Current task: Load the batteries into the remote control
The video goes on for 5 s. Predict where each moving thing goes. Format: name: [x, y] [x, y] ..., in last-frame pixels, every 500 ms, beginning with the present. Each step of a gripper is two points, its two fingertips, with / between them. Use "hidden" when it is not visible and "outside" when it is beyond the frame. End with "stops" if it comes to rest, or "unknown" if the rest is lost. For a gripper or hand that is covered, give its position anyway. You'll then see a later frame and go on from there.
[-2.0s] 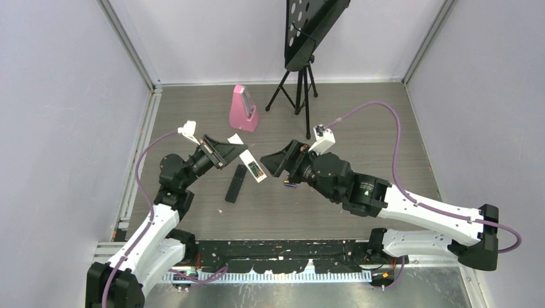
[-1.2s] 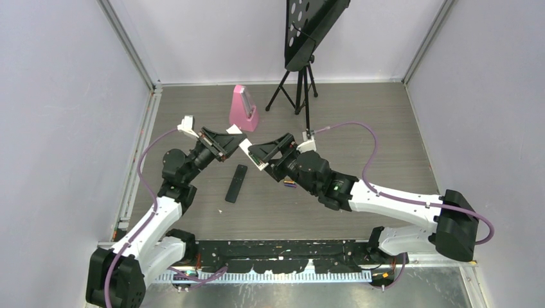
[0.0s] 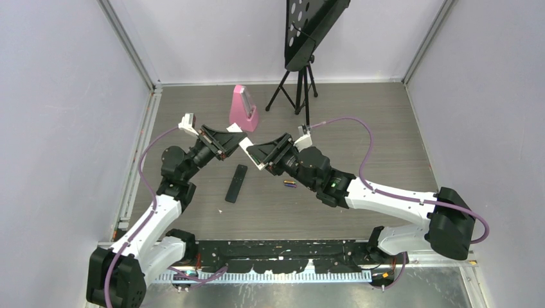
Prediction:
white remote control: [246, 146] [248, 147] [249, 148] [249, 149] [249, 149] [249, 160] [248, 167] [253, 168] [279, 193] [281, 201] [279, 201]
robot's left gripper: [246, 136]/[246, 133] [247, 136]/[246, 133] [247, 137]/[246, 133] [248, 138]/[247, 135] [248, 139]/[247, 136] [247, 150]/[248, 148] [246, 157]/[247, 154] [241, 162]/[248, 153] [231, 169]/[241, 157] stops
robot's right gripper: [248, 149]/[253, 155] [251, 149]/[255, 152] [254, 148]/[265, 153] [255, 154]/[261, 156] [255, 154]/[262, 156] [254, 157]/[272, 153] [247, 176]/[260, 168] [254, 176]/[260, 171] [284, 201]/[289, 195] [283, 207]/[287, 200] [283, 195]/[292, 184]

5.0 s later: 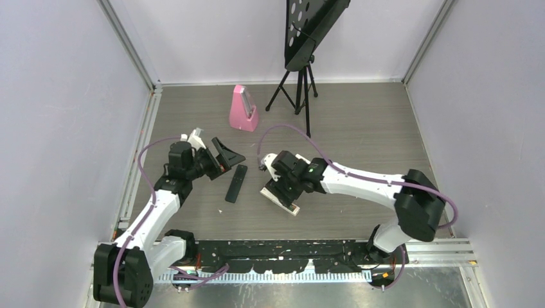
white battery cover: [312, 167] [312, 167] [312, 167] [312, 167] [311, 170] [310, 176] [310, 176] [311, 178] stops
robot's left gripper: [231, 167]/[244, 157] [234, 168]/[247, 158] [237, 167]/[249, 158] [239, 167]/[250, 158] [248, 170]/[259, 162] [262, 168]/[272, 161] [264, 166]/[274, 160] [268, 164]/[274, 160] [275, 168]/[282, 163] [285, 168]/[291, 163] [291, 169]/[295, 165]
robot's right gripper: [282, 201]/[291, 189] [300, 164]/[315, 156] [301, 164]/[313, 155] [301, 166]/[308, 159] [302, 166]/[306, 162] [303, 171]/[307, 167] [298, 173]/[308, 163] [299, 169]/[303, 165] [299, 171]/[303, 166] [296, 172]/[301, 168] [294, 171]/[299, 167]

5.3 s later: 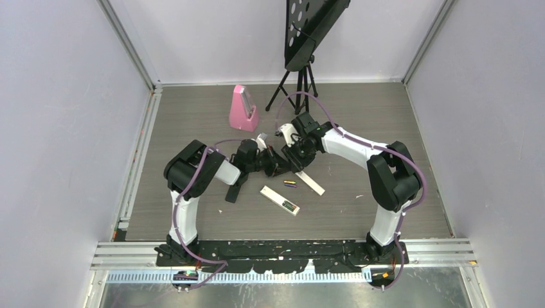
white battery cover: [308, 180] [304, 178] [296, 172] [291, 165] [289, 160] [286, 170] [284, 194] [284, 190] [284, 186] [284, 183] [284, 182]
robot's left gripper: [295, 167]/[295, 167] [293, 167]/[294, 167] [281, 159]/[281, 158] [274, 154]/[274, 154] [271, 148]/[271, 148] [263, 161]/[269, 154] [241, 181]/[256, 175] [246, 183]/[260, 177] stops
robot's right gripper: [293, 171]/[298, 167] [291, 175]/[308, 168] [299, 170]/[314, 182] [300, 162]/[307, 175] [298, 161]/[301, 167] [293, 169]/[293, 169] [293, 193]/[293, 194] [304, 195]/[304, 195] [299, 191]/[299, 191] [288, 181]/[288, 181] [290, 181]/[290, 181]

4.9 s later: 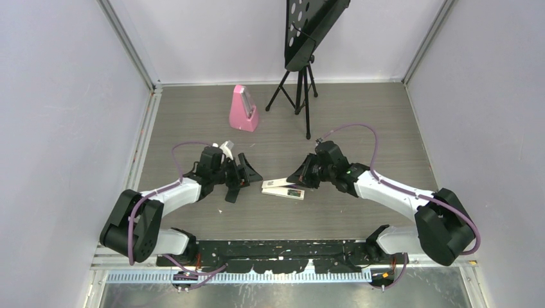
white battery cover: [284, 182] [284, 182] [284, 185] [285, 188] [286, 188] [286, 189] [287, 189] stops
robot's left gripper: [249, 183]/[261, 177] [250, 183]/[262, 177] [251, 184]/[261, 178] [253, 187]/[263, 182] [259, 188]/[268, 184] [263, 189]/[269, 186] [265, 189]/[270, 188] stops
robot's right gripper: [289, 180]/[289, 180] [289, 181]/[289, 181] [290, 183]/[290, 183] [295, 187]/[295, 187] [297, 188]/[297, 188] [299, 189]/[300, 189] [299, 188]/[300, 188] [309, 192]/[317, 195] [311, 197]/[318, 199] [308, 196]/[315, 198] [308, 196]/[310, 197]

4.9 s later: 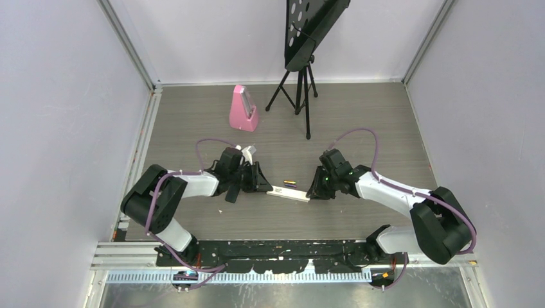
white remote control: [288, 194] [288, 194] [288, 194] [287, 193] [287, 194] [285, 192] [289, 173] [345, 162] stops
white battery cover: [288, 193] [288, 193] [288, 193] [287, 193] [287, 193] [285, 191] [289, 173] [345, 162] stops
black remote control: [236, 183] [236, 183] [236, 183] [236, 183] [236, 183] [236, 183] [236, 183] [236, 183] [240, 183] [258, 189] [270, 195]
robot's left gripper: [268, 190]/[272, 189] [268, 191]/[271, 190] [268, 189]/[271, 188] [252, 184]/[267, 182] [227, 171]/[248, 168] [214, 176]/[235, 171] [216, 185]/[238, 182] [228, 180]/[248, 180] [239, 178]/[247, 179] [257, 184]/[265, 185] [270, 190]/[277, 190]
robot's right gripper: [308, 195]/[311, 196] [306, 197]/[308, 198] [305, 195]/[310, 196] [295, 190]/[309, 187] [287, 200]/[297, 192] [288, 200]/[292, 197] [291, 181]/[297, 177] [341, 167]/[348, 168] [339, 169]/[349, 172] [330, 153]/[347, 161] [290, 169]/[301, 175]

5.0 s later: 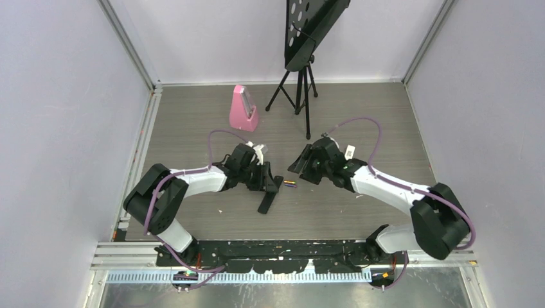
black remote control: [271, 195] [271, 196] [268, 195] [269, 191] [270, 187] [269, 159] [274, 137] [277, 142] [278, 149] [268, 160] [267, 159]
robot's left gripper: [270, 190]/[277, 190] [271, 191]/[277, 191] [266, 192]/[276, 191] [266, 193]/[278, 194] [274, 190]/[280, 190] [275, 166]/[280, 164] [285, 142]/[286, 139] [284, 143]/[285, 141] [264, 148]/[276, 146] [270, 155]/[272, 153] [264, 151]/[266, 150]
robot's right gripper: [290, 169]/[300, 175] [278, 180]/[285, 185] [276, 181]/[277, 182] [274, 171]/[275, 171] [275, 169]/[278, 170] [274, 161]/[286, 166] [266, 158]/[273, 163] [266, 158]/[270, 159] [280, 172]/[288, 165] [276, 176]/[284, 168] [273, 175]/[292, 161]

